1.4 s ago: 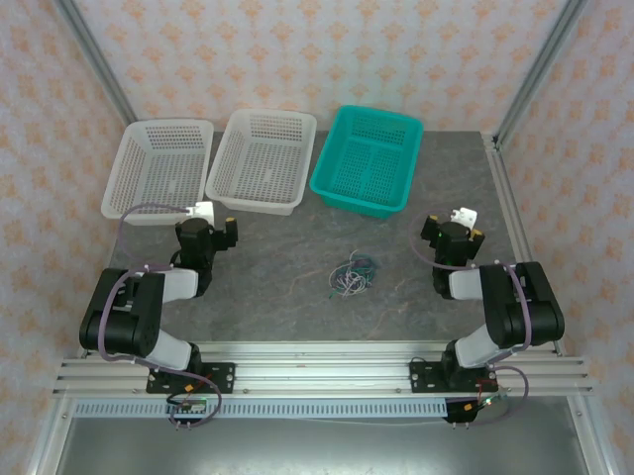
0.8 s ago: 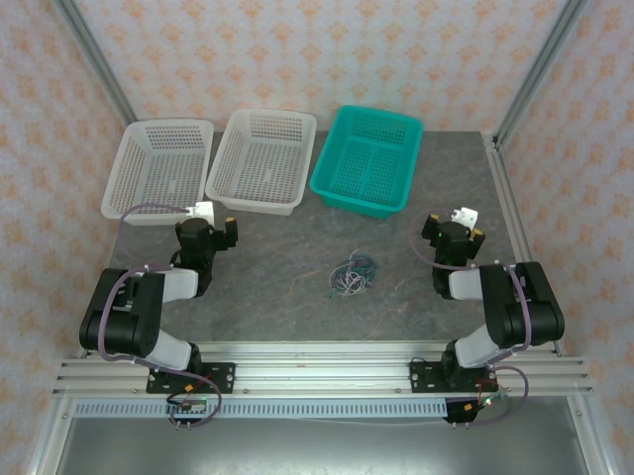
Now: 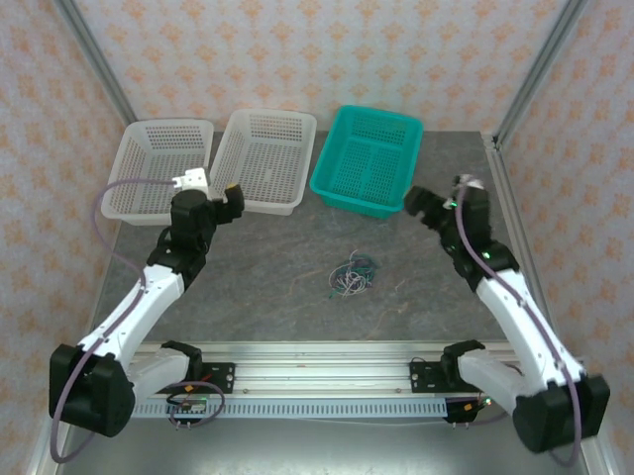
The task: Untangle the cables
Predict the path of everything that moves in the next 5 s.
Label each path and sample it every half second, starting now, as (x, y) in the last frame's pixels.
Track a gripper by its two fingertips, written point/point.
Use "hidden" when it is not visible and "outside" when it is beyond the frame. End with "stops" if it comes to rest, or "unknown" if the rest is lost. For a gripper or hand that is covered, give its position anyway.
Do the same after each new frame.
green cable: (353, 273) (353, 273) (353, 273) (351, 274) (347, 257) (335, 258) (328, 260) (324, 251) (321, 239) (332, 221) (359, 194)
green cable: (361, 269) (361, 269) (361, 269) (359, 271) (356, 255) (345, 255) (344, 256) hidden hidden hidden (411, 272)
white cable: (348, 280) (348, 280) (349, 281) (349, 283) (354, 266) (342, 266) (337, 265) (354, 270) (376, 277) (392, 280) (395, 279)
white cable: (351, 277) (352, 278) (353, 279) (353, 281) (355, 261) (343, 262) (340, 262) (357, 266) (379, 271) (395, 273) (398, 272)
dark purple cable: (358, 271) (358, 271) (358, 271) (357, 273) (354, 254) (342, 256) (344, 258) hidden hidden hidden (407, 271)
robot's left gripper: (195, 193)/(232, 187) (308, 259)/(332, 269) (333, 293)/(337, 296) (338, 285)/(338, 285) (312, 258)/(312, 258) (315, 266)/(315, 266) (306, 263)/(306, 263) (279, 250)/(279, 250) (298, 256)/(299, 256) (313, 225)/(313, 225) (364, 161)/(364, 161)
robot's right gripper: (414, 193)/(443, 208) (367, 265)/(398, 272) (365, 270)/(396, 279) (347, 275)/(372, 281) (389, 266)/(398, 271) (346, 245)/(372, 255) (337, 251)/(345, 256) (412, 261)/(419, 269) (360, 239)/(385, 251) (367, 248)/(394, 261) (398, 227)/(423, 244)

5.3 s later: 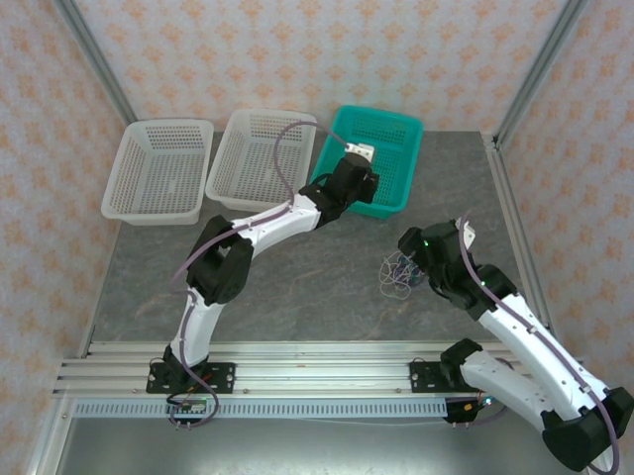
green cable: (411, 272) (409, 272) (397, 262) (362, 244) (345, 247) (339, 243) (337, 239) (335, 248) (333, 261) (338, 257) (343, 253)
white cable: (395, 279) (393, 279) (383, 276) (354, 274) (335, 276) (333, 276) (332, 272) (336, 278) (341, 288) (342, 280) (344, 273)
white cable: (398, 272) (396, 273) (386, 269) (353, 263) (333, 266) (331, 265) (330, 261) (335, 265) (341, 273) (344, 266) (347, 260)
dark purple cable: (407, 271) (405, 272) (395, 265) (363, 252) (343, 253) (339, 251) (339, 246) (343, 252) (347, 264) (351, 258) (356, 252)
robot's left gripper: (360, 172)/(372, 175) (335, 169)/(349, 172) (317, 211)/(331, 215) (319, 223)/(335, 225) (321, 233)/(335, 230) (329, 235)/(329, 234) (310, 239)/(311, 239) (301, 237)/(307, 236) (297, 227)/(308, 225) (316, 246)/(318, 246) (324, 251)/(324, 251)
robot's right gripper: (410, 238)/(436, 258) (397, 258)/(424, 276) (400, 269)/(403, 271) (355, 267)/(356, 267) (337, 269)/(337, 269) (339, 267)/(340, 267) (343, 263)/(343, 262) (347, 264)/(347, 264) (348, 281)/(348, 280) (350, 276)/(351, 276) (352, 275)/(352, 275)

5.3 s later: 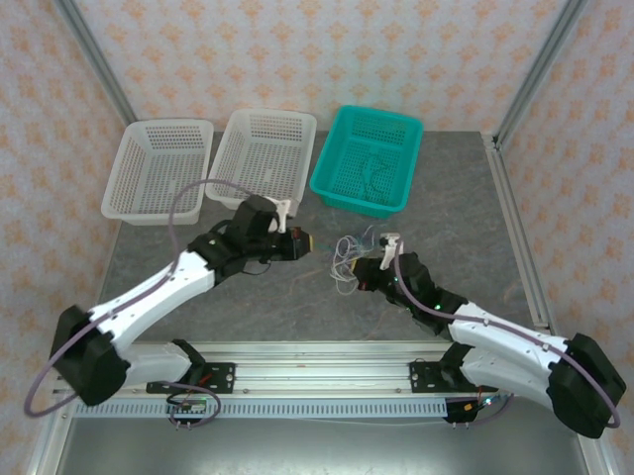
green cable: (346, 250) (339, 267) (338, 269) (319, 259) (309, 254) (299, 250) (296, 241) (289, 224) (308, 228) (348, 197) (361, 174)
white cable: (345, 269) (365, 291) (369, 300) (354, 307) (331, 307) (307, 307) (329, 297) (379, 310) (374, 300) stops
white cable: (349, 256) (365, 285) (369, 295) (353, 300) (332, 297) (310, 295) (345, 283) (377, 287) (370, 271) (371, 265) (371, 265)
dark purple cable: (359, 248) (354, 271) (354, 283) (347, 289) (333, 288) (319, 286) (355, 278) (367, 279) (358, 266) (361, 262) (361, 262)
robot's left gripper: (310, 241)/(310, 241) (300, 248)/(301, 248) (309, 242)/(309, 242) (265, 221)/(265, 221) (265, 223)/(265, 223) (265, 222)/(266, 222) (241, 229)/(241, 229) (225, 218)/(225, 218) (245, 209)/(245, 209) (301, 138)/(301, 138) (344, 126)/(344, 126)
robot's right gripper: (358, 260)/(358, 260) (376, 275)/(396, 281) (324, 250)/(345, 245) (377, 271)/(386, 273) (340, 256)/(363, 258) (307, 254)/(323, 250) (346, 258)/(355, 260) (382, 262)/(400, 269) (368, 234)/(393, 242) (428, 233)/(446, 252) (419, 236)/(440, 253)

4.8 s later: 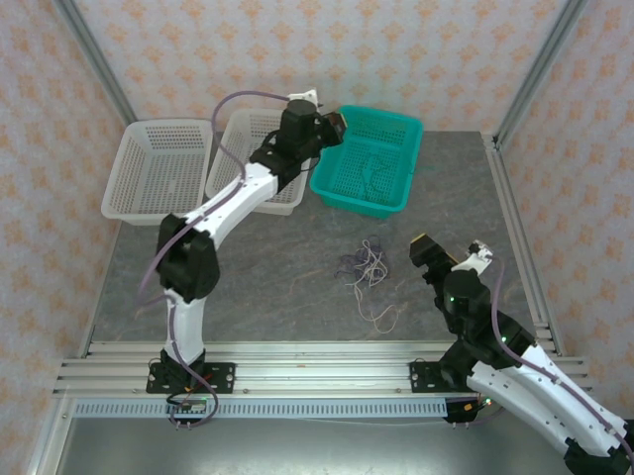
green cable: (357, 171) (367, 179) (371, 179) stops
white cable: (374, 297) (374, 297) (374, 298) (374, 300) (371, 298) (367, 292) (359, 283) (346, 275) (332, 269) (318, 264) (310, 258)
white cable: (371, 265) (371, 265) (371, 267) (370, 268) (367, 268) (367, 265) (379, 261) (390, 275) (386, 279) (383, 280) (392, 281)
dark purple cable: (361, 262) (361, 262) (361, 262) (358, 264) (359, 261) (365, 255) (380, 252) (386, 266) (385, 273) (386, 277) (398, 280)
robot's left gripper: (339, 119)/(339, 119) (330, 130)/(344, 127) (312, 153)/(324, 153) (300, 224)/(311, 228) (336, 287)/(347, 292) (343, 289)/(359, 294) (339, 284)/(339, 284) (320, 267)/(320, 267) (317, 265)/(317, 265) (296, 263)/(296, 263) (279, 255)/(279, 255)
robot's right gripper: (422, 236)/(442, 253) (416, 239)/(437, 255) (385, 245)/(414, 257) (356, 268)/(385, 274) (369, 266)/(369, 266) (368, 259)/(368, 259) (381, 253)/(381, 253) (395, 265)/(405, 281) (353, 246)/(380, 250) (348, 269)/(379, 264) (379, 264)/(394, 266)

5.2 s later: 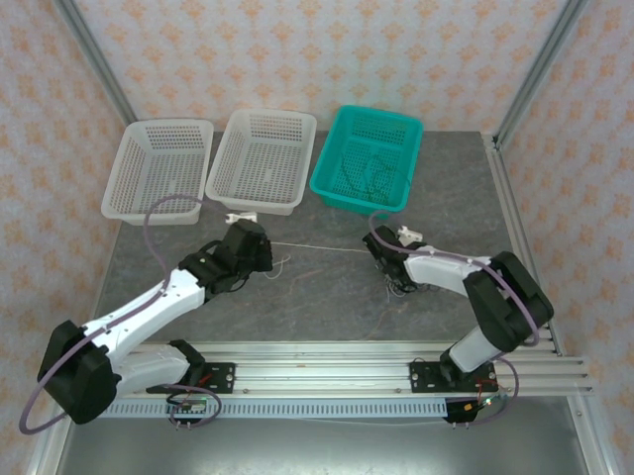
white cable: (306, 255) (297, 249) (254, 240) (258, 189) (260, 121) (269, 160) (275, 179) stops
white cable: (395, 281) (409, 285) (408, 285) (408, 285) (408, 285) (408, 285) (408, 285) (409, 286) (394, 287) (368, 273) (359, 269)
dark purple cable: (402, 281) (418, 286) (420, 284) (420, 284) (420, 284) (420, 284) (420, 284) (421, 286) (402, 277) (372, 256) (360, 250)
robot's left gripper: (263, 249)/(263, 249) (238, 241)/(238, 241) (241, 237)/(241, 237) (236, 159)/(236, 159) (238, 80)/(238, 80) (250, 125)/(261, 122) (250, 126)/(262, 122) (277, 196)/(288, 197) (293, 238)/(303, 238) (319, 258)/(329, 259) (332, 275)/(340, 285)
robot's right gripper: (394, 265)/(408, 269) (417, 267)/(430, 280) (407, 253)/(426, 275) (393, 228)/(409, 250) (400, 239)/(415, 261) (406, 243)/(421, 268) (415, 251)/(432, 279) (414, 262)/(433, 288) (406, 273)/(406, 273) (374, 257)/(374, 257) (362, 249)/(362, 249)

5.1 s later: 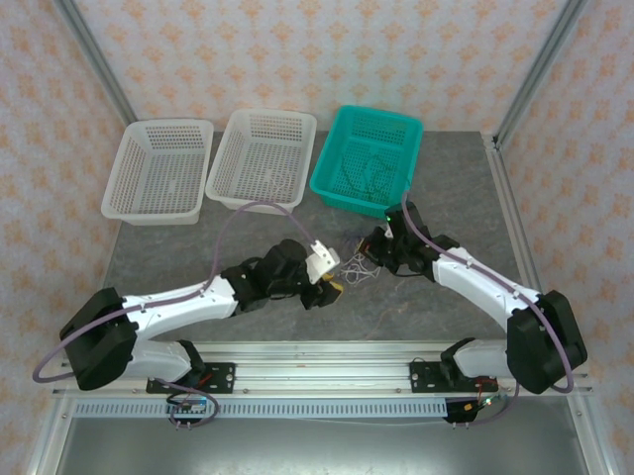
white cable: (359, 269) (359, 270) (359, 269) (368, 275) (375, 277) (372, 276) (365, 275) (352, 269) (345, 264) (353, 265) (408, 291)
dark purple cable: (359, 249) (357, 250) (355, 249) (369, 254) (406, 277) (402, 278) (405, 285) (415, 291) (417, 292) (419, 294) (437, 299)
robot's left gripper: (333, 275)/(341, 288) (337, 272)/(343, 289) (344, 269)/(347, 278) (344, 269)/(344, 269) (305, 246)/(305, 246) (308, 251)/(308, 251) (278, 235)/(278, 235) (231, 225)/(231, 225) (248, 223)/(248, 223) (226, 200)/(226, 200) (197, 193)/(197, 193)
robot's right gripper: (362, 250)/(362, 250) (359, 253)/(359, 253) (358, 254)/(358, 254) (371, 255)/(373, 256) (407, 271)/(413, 277) (383, 237)/(402, 248) (402, 267)/(417, 278) (423, 268)/(435, 282) (399, 248)/(416, 267) (390, 270)/(407, 286) (414, 273)/(428, 291)

